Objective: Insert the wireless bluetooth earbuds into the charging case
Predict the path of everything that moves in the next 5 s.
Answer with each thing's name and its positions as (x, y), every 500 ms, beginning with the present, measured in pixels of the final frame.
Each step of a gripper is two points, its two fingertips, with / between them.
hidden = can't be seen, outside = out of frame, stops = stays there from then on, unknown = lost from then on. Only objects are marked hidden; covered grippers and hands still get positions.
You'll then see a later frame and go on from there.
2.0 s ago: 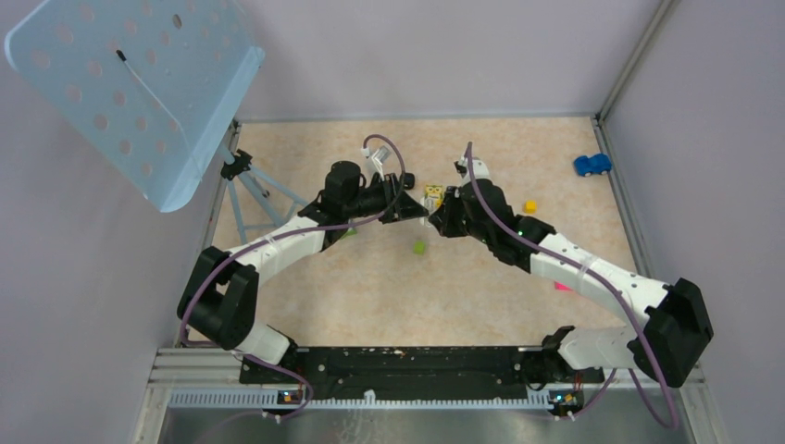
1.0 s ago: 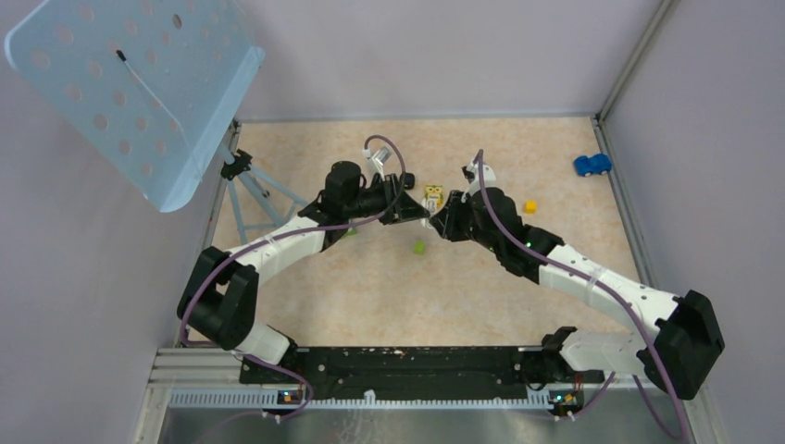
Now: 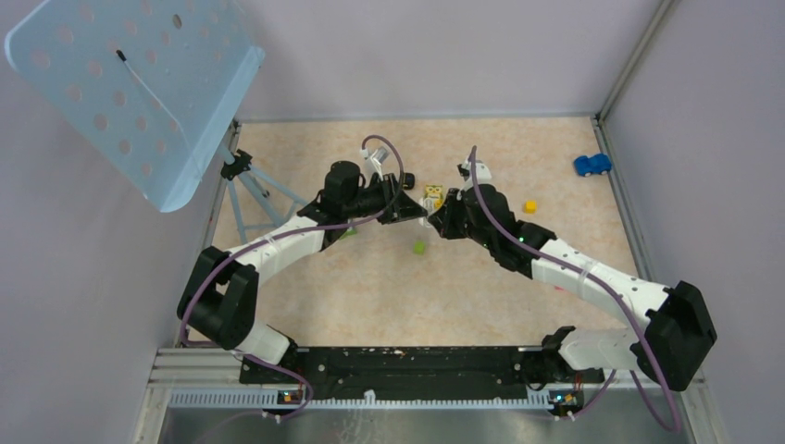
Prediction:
robot's right gripper: (431, 217)/(431, 217) (432, 216)/(432, 216) (434, 218)/(436, 218) (442, 210)/(446, 212) (450, 204)/(463, 212) (447, 210)/(453, 213) (442, 209)/(443, 210) (438, 210)/(438, 212) stops

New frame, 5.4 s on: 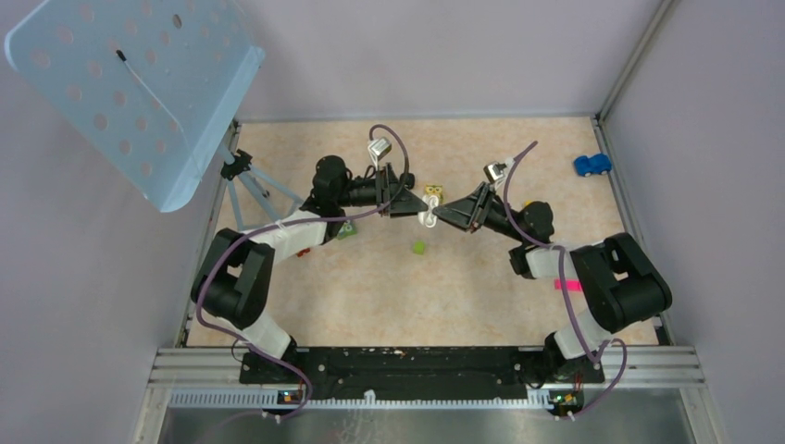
robot's right gripper: (433, 209)/(432, 211) (432, 210)/(431, 212) (448, 196)/(456, 197) (423, 210)/(429, 210) (424, 212)/(428, 212) (421, 209)/(425, 209) (420, 211)/(422, 211) (423, 212)/(423, 212) (424, 207)/(424, 207) (431, 209)/(431, 209) (433, 207)/(433, 207)

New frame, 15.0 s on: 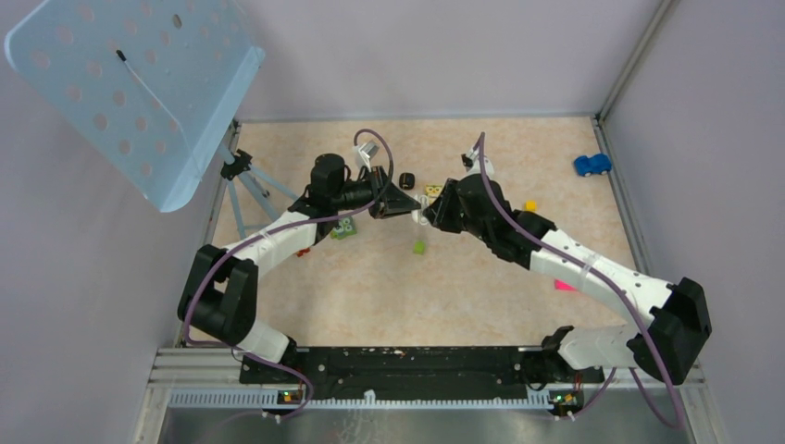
robot's right gripper: (426, 210)/(429, 211) (428, 210)/(428, 210) (429, 210)/(429, 210) (427, 210)/(428, 210) (428, 211)/(428, 211) (427, 210)/(427, 210) (422, 213)/(423, 213) (425, 213)/(425, 213) (424, 212)/(424, 212) (424, 212)/(425, 212) (448, 214)/(449, 214)

